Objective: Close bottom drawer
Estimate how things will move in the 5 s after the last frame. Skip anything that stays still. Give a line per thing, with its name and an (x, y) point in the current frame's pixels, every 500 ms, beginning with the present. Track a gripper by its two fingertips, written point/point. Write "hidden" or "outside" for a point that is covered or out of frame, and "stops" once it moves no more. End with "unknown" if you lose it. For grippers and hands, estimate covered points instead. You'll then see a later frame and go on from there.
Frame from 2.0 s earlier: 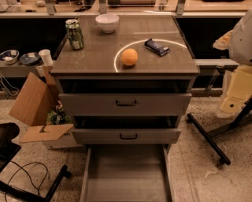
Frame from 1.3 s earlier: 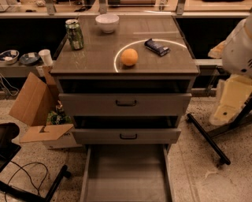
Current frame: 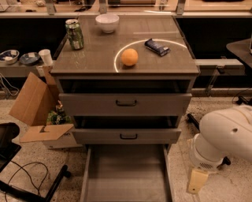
robot gripper with yellow fingers: (192, 192)/(189, 142) (190, 198)/(188, 146) (186, 200)/(184, 153) (180, 200)/(179, 167) (175, 200)/(176, 183) (172, 200)/(172, 193) outside outside outside outside outside

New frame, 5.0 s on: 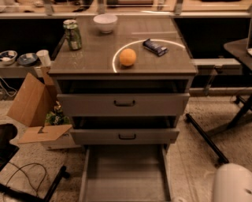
grey bottom drawer: (127, 175) (127, 173) (127, 172) (127, 170) (127, 168) (127, 165) (127, 163) (128, 158) (127, 152) (127, 146) (127, 141)
robot gripper with yellow fingers: outside outside outside outside (154, 200)/(154, 200) (152, 200)/(153, 198) (150, 198)/(151, 194) (150, 193)/(151, 188) (148, 181)/(149, 177) (145, 166)/(147, 162) (147, 163)/(148, 159)

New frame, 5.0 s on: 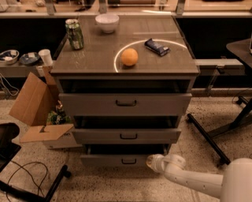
grey bottom drawer: (127, 141) (127, 141) (127, 141) (127, 141) (127, 141) (127, 141) (127, 141) (126, 140) (126, 138) (126, 137) (127, 134)
robot gripper with yellow fingers: (147, 163)/(148, 159) (146, 154)/(147, 150) (144, 150)/(145, 146) (148, 153)/(149, 149) (159, 165)/(159, 160) (157, 177)/(158, 172) (150, 185)/(151, 182) (147, 176)/(147, 172) (143, 166)/(144, 163) (140, 158)/(141, 155) (139, 154)/(140, 151)

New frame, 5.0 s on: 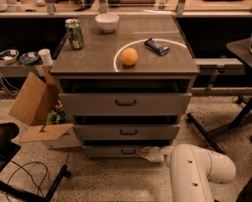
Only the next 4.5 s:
robot gripper with yellow fingers: (139, 154)/(140, 151) (139, 154)/(140, 151) (139, 155)/(140, 151) (139, 157)/(140, 150) (139, 159)/(141, 150) (147, 152)/(148, 147) (156, 147)/(157, 143) (163, 137)/(164, 133) (165, 131)/(166, 126) (165, 128)/(165, 123)

